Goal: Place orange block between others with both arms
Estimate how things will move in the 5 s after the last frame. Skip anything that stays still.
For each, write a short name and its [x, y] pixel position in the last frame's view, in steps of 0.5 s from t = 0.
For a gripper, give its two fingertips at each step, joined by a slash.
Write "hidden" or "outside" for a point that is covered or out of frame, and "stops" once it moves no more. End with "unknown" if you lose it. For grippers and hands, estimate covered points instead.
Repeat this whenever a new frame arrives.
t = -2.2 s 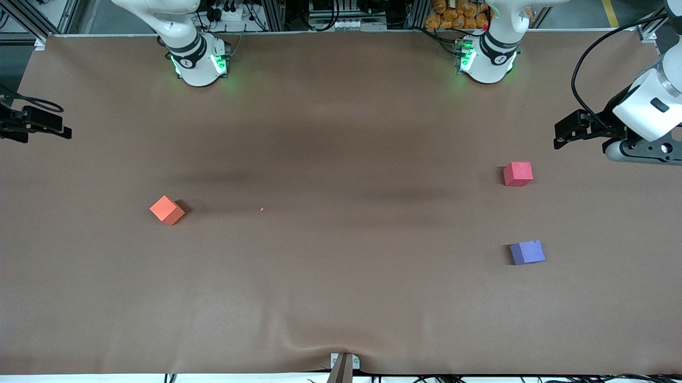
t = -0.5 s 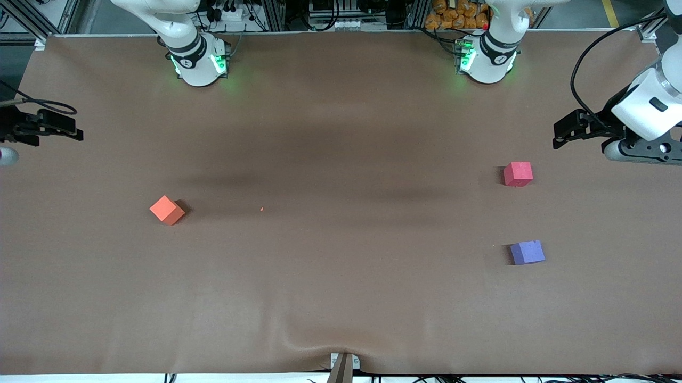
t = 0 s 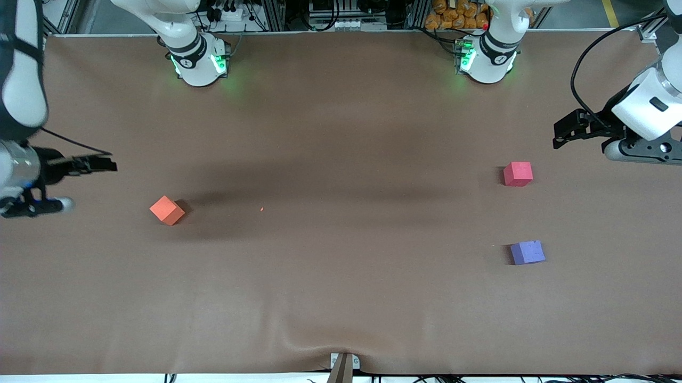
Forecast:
robot's left gripper: [556, 145]/[600, 149] [556, 145]/[600, 149] [555, 145]/[598, 149] [554, 145]/[598, 149] [552, 145]/[595, 149] [551, 145]/[595, 149] [550, 144]/[593, 149] [549, 145]/[592, 150] [549, 145]/[591, 150] [528, 142]/[565, 150] [515, 149]/[549, 157]
robot's right gripper: [79, 170]/[113, 165] [107, 198]/[138, 194] [125, 214]/[153, 211] [134, 220]/[162, 214] [147, 218]/[173, 210] [154, 217]/[180, 207] [154, 216]/[180, 205] [155, 216]/[180, 204] [159, 215]/[176, 205] [156, 217]/[170, 209] [158, 221]/[173, 212]

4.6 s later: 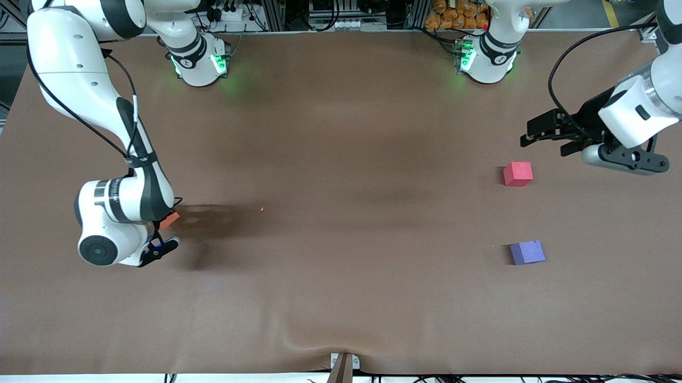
orange block: [164, 214] [174, 217] [216, 217] [261, 218] [301, 212] [326, 207] [344, 205] [368, 202] [389, 195] [400, 189] [406, 185]
robot's left gripper: [523, 143]/[560, 151] [514, 150]/[548, 158] [498, 167]/[529, 173] [512, 176]/[541, 179] [508, 174]/[538, 178] [472, 178]/[501, 187] [463, 181]/[492, 191] stops
robot's right gripper: [154, 217]/[168, 209] [163, 221]/[178, 213] [201, 220]/[218, 215] [258, 219]/[275, 217] [294, 213]/[310, 213] [319, 205]/[335, 206] [336, 205]/[351, 209] [361, 201]/[374, 208] [381, 193]/[394, 200] [394, 181]/[407, 187] [398, 174]/[411, 180]

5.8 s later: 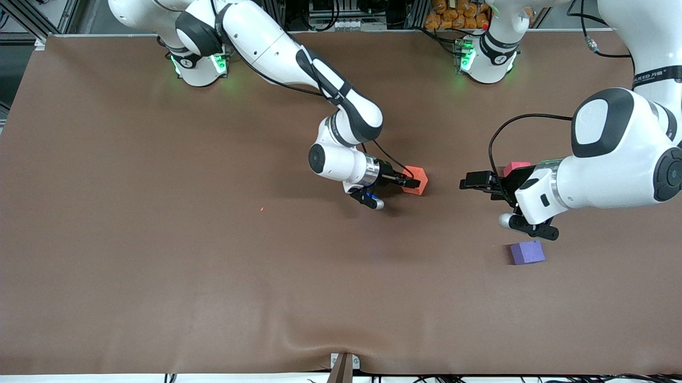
robot's left gripper: [462, 185]/[491, 194] [464, 186]/[492, 195] [461, 185]/[491, 195] [468, 193]/[499, 203] [425, 199]/[457, 208] [418, 202]/[449, 212] [390, 183]/[419, 193] [379, 182]/[407, 191] [380, 182]/[407, 191] [387, 187]/[414, 197] [394, 190]/[421, 200]
robot's right gripper: [405, 177]/[419, 183] [405, 182]/[418, 188] [399, 183]/[419, 191] [388, 197]/[408, 204] [341, 220]/[362, 227] [258, 235]/[284, 240] [186, 233]/[214, 236] [116, 231]/[145, 232] [59, 221]/[94, 222] [4, 196]/[46, 195] [8, 168]/[53, 166]

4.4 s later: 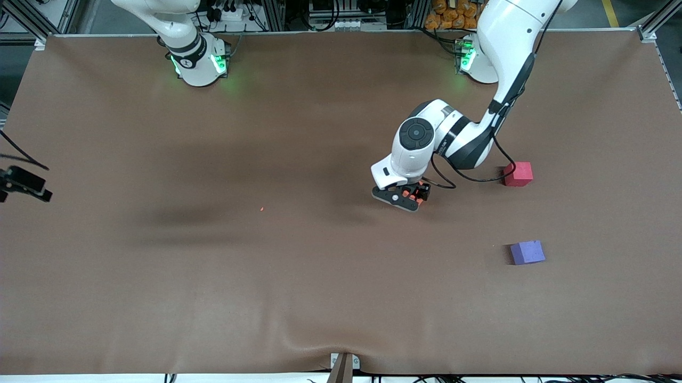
orange block: [413, 193] [413, 193] [413, 193] [413, 193] [413, 193] [413, 193] [413, 193] [413, 193] [427, 194] [449, 196] [470, 199]
robot's left gripper: [387, 186]/[414, 197] [393, 190]/[420, 200] [395, 188]/[422, 198] [396, 186]/[422, 197] [402, 189]/[428, 201] [402, 188]/[428, 200] [403, 186]/[428, 198] [401, 185]/[426, 197] [405, 189]/[420, 196] [414, 193]/[429, 199] [460, 200]/[478, 203]
robot's right gripper: [8, 199]/[49, 199] [5, 173]/[51, 170] [20, 152]/[65, 152] [16, 147]/[61, 148] [5, 150]/[53, 151] [5, 146]/[53, 147] [26, 135]/[70, 140] [41, 132]/[85, 136] [46, 133]/[90, 136] [61, 137]/[104, 139] [65, 138]/[108, 140]

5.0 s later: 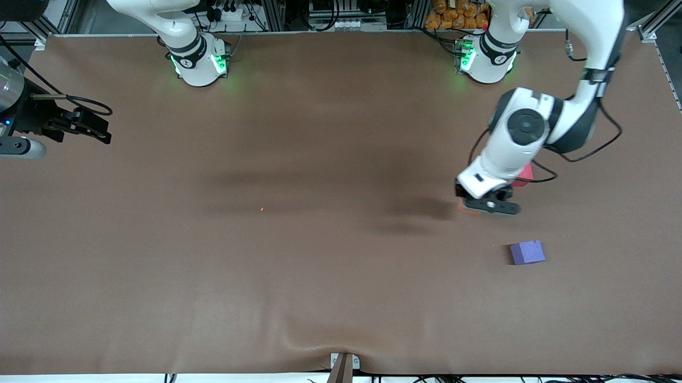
orange block: [472, 199] [522, 204] [535, 205] [529, 206] [528, 208] [527, 210] stops
robot's left gripper: [465, 200]/[483, 203] [524, 210]/[542, 209] [528, 209]/[545, 208] [522, 209]/[538, 208] [522, 213]/[538, 211] [522, 213]/[537, 212] stops

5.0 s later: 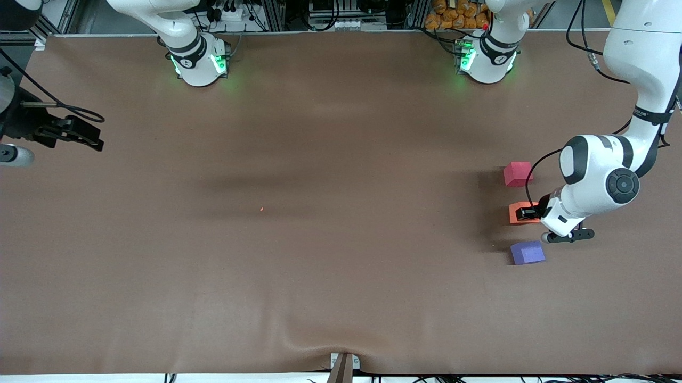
robot's left gripper: [518, 217]/[533, 215] [514, 217]/[540, 213] [514, 218]/[541, 214] [524, 222]/[555, 218] [528, 205]/[563, 204] [528, 170]/[568, 171] [528, 155]/[570, 155] [537, 142]/[579, 141] [554, 143]/[597, 139] [564, 139]/[607, 135] [569, 141]/[609, 136]
robot's right gripper: [57, 144]/[100, 147] [39, 147]/[82, 151] [41, 149]/[84, 153] [46, 138]/[88, 144] [45, 139]/[87, 145] [49, 143]/[90, 149] [51, 147]/[92, 150] stops

